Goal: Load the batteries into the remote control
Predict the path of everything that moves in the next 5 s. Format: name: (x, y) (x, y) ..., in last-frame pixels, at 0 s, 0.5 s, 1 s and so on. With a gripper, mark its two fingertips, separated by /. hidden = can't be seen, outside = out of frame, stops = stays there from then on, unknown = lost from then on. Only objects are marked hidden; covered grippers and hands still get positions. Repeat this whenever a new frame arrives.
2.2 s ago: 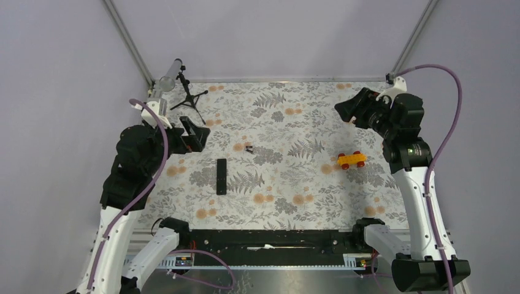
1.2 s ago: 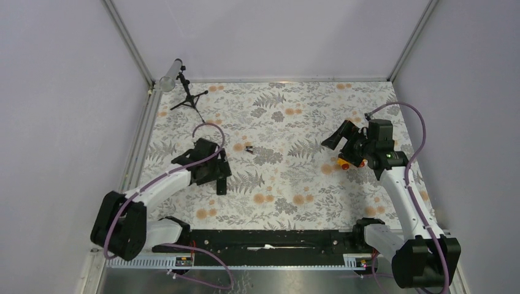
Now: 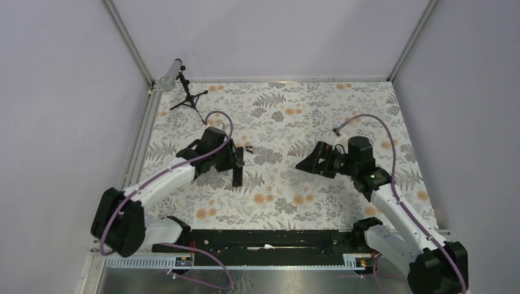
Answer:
black remote control: (237, 166) (257, 147) (263, 138) (264, 134) (263, 140) (260, 142) (259, 145) (259, 156) (257, 166) (255, 170) (253, 155)
black battery cover: (237, 179) (256, 163) (263, 156) (264, 152) (267, 155) (263, 157) (259, 161) (254, 172) (249, 181) (246, 186) (257, 157)
robot's left gripper: (236, 166)/(243, 164) (260, 144)/(264, 142) (265, 136)/(266, 133) (254, 128)/(264, 122) (253, 138)/(267, 132) (255, 143)/(263, 140) (263, 141)/(263, 141) (265, 154)/(265, 154) (262, 167)/(262, 168) (261, 172)/(261, 172) (259, 153)/(260, 163)
robot's right gripper: (296, 166)/(309, 169) (264, 165)/(271, 166) (255, 153)/(258, 154) (257, 151)/(263, 149) (259, 160)/(267, 155) (257, 159)/(266, 157) (246, 158)/(264, 157) (273, 150)/(285, 138) (264, 157)/(269, 145) (264, 158)/(263, 154) (262, 142)/(262, 142)

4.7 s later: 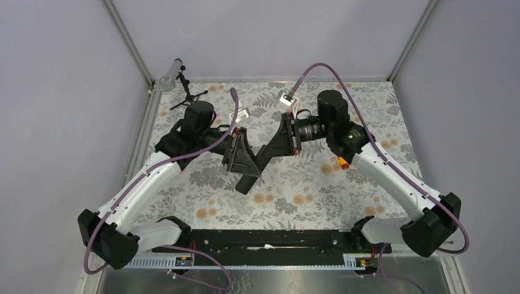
black remote control: (254, 169) (252, 142) (255, 117) (256, 110) (248, 98) (253, 108) (255, 114) (253, 117) (245, 110) (238, 111) (229, 123)
black battery cover: (245, 184) (267, 133) (274, 114) (274, 110) (267, 101) (271, 114) (273, 122) (271, 125) (271, 120) (258, 149) (251, 177)
robot's left gripper: (262, 167)/(261, 173) (252, 138)/(256, 141) (252, 121)/(252, 116) (251, 107)/(251, 105) (244, 96)/(244, 94) (250, 108)/(251, 106) (251, 110)/(251, 108) (248, 113)/(248, 112) (239, 110)/(239, 108) (234, 104)/(234, 103) (226, 121)/(227, 119)
robot's right gripper: (262, 154)/(262, 153) (266, 131)/(266, 130) (274, 111)/(274, 112) (274, 105)/(274, 107) (274, 108)/(275, 119) (268, 114)/(267, 122) (265, 115)/(265, 116) (264, 120)/(264, 121) (265, 120)/(266, 122) (265, 120)/(266, 122) (269, 141)/(273, 146)

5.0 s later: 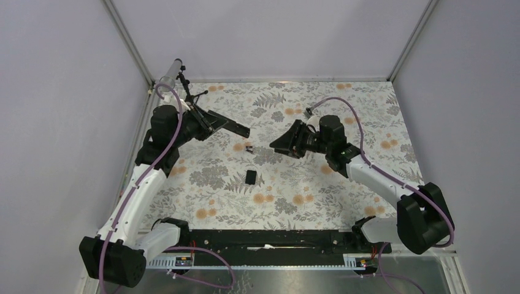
black remote control: (228, 123) (214, 129) (202, 137) (198, 139) (197, 139) (196, 139) (196, 139) (196, 139) (196, 139) (195, 141) (193, 143)
small dark battery: (249, 147) (249, 147) hidden hidden hidden hidden hidden (232, 112) (228, 105) (225, 102) (224, 102)
robot's left gripper: (225, 122)/(226, 120) (209, 128)/(211, 126) (198, 136)/(200, 135) (195, 137)/(196, 136) (194, 137)/(195, 135) (192, 137)/(193, 135) (191, 137)/(193, 135) (192, 137)/(193, 135) (191, 137)/(193, 135) (190, 138)/(192, 137) (189, 142)/(191, 140)
robot's right gripper: (270, 144)/(275, 149) (263, 157)/(271, 158) (247, 149)/(253, 147) (248, 155)/(253, 152) (247, 156)/(254, 150) (244, 151)/(250, 145) (246, 154)/(251, 148) (249, 158)/(254, 152) (246, 153)/(255, 143) (224, 98)/(231, 99) (221, 110)/(226, 113)

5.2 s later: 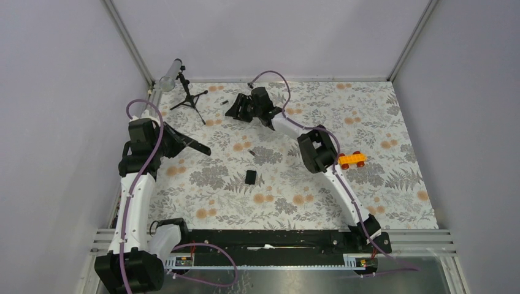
black remote control: (193, 143) (198, 141) (197, 141) (197, 141) (198, 142) (200, 142) (214, 141) (223, 140) (228, 142) (228, 139) (227, 137)
small dark battery: (252, 153) (252, 153) hidden (252, 153) hidden hidden hidden (251, 136) (242, 145) hidden hidden
robot's left gripper: (189, 141)/(191, 139) (195, 138)/(197, 137) (195, 139)/(196, 138) (195, 139)/(197, 138) (195, 140)/(197, 139) (196, 140)/(197, 139) (211, 138)/(212, 138) (220, 135)/(221, 136) (226, 139)/(226, 139) (226, 135)/(226, 135) (226, 132)/(226, 132)
robot's right gripper: (226, 115)/(233, 117) (253, 137)/(264, 132) (250, 158)/(260, 149) (250, 152)/(252, 149) (252, 154)/(254, 152) (253, 153)/(254, 152) (256, 136)/(257, 136) (252, 137)/(253, 136) (240, 146)/(241, 144) stops

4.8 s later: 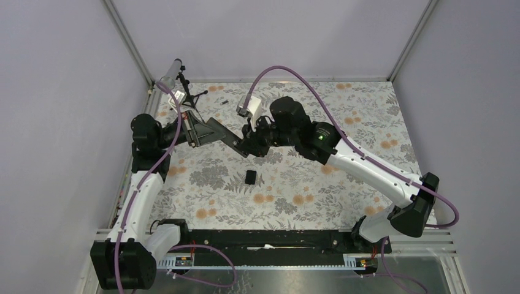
black remote control: (227, 137) (227, 136) (227, 135) (229, 135) (227, 127) (225, 126) (224, 126) (226, 125) (227, 123) stops
small dark battery: hidden hidden hidden (241, 147) hidden hidden hidden (242, 134) (243, 133) (242, 130) (240, 129)
robot's left gripper: (226, 133)/(226, 133) (226, 131)/(226, 131) (226, 131)/(226, 131) (226, 131)/(226, 131) (223, 123)/(223, 123) (223, 124)/(223, 123) (222, 122)/(222, 122) (223, 121)/(222, 120) (223, 119)/(223, 118) stops
robot's right gripper: (238, 147)/(239, 145) (237, 147)/(239, 144) (236, 147)/(240, 139) (232, 134)/(253, 122) (233, 133)/(253, 137) (229, 130)/(244, 136) (233, 132)/(241, 135) (226, 126)/(238, 132) (243, 122)/(249, 125) (244, 127)/(247, 127) (242, 130)/(246, 129)

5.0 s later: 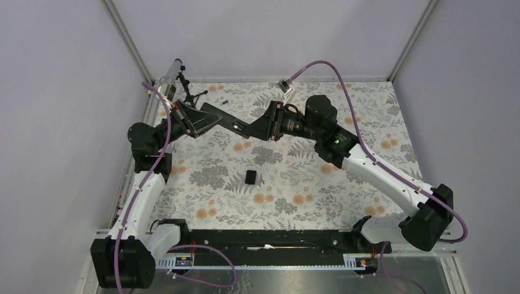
black remote control: (225, 120) (227, 127) (228, 138) (228, 133) (265, 128) (284, 138) (290, 140) (289, 138) stops
small dark battery: (240, 129) (241, 138) (242, 152) (242, 149) (271, 144) (289, 153) (292, 153) (290, 150) stops
robot's left gripper: (223, 115)/(222, 115) (224, 122)/(223, 122) (225, 133)/(224, 134) (223, 129)/(226, 133) (215, 124)/(233, 130) (233, 96)/(250, 104) (214, 94)/(229, 99) (217, 98)/(234, 101) (220, 95)/(233, 88) (222, 99)/(234, 90) (225, 104)/(234, 97)
robot's right gripper: (242, 130)/(247, 129) (241, 132)/(250, 128) (228, 145)/(230, 140) (228, 139)/(229, 138) (265, 134)/(266, 134) (282, 143)/(284, 143) (287, 144)/(289, 144) (285, 141)/(288, 142) stops

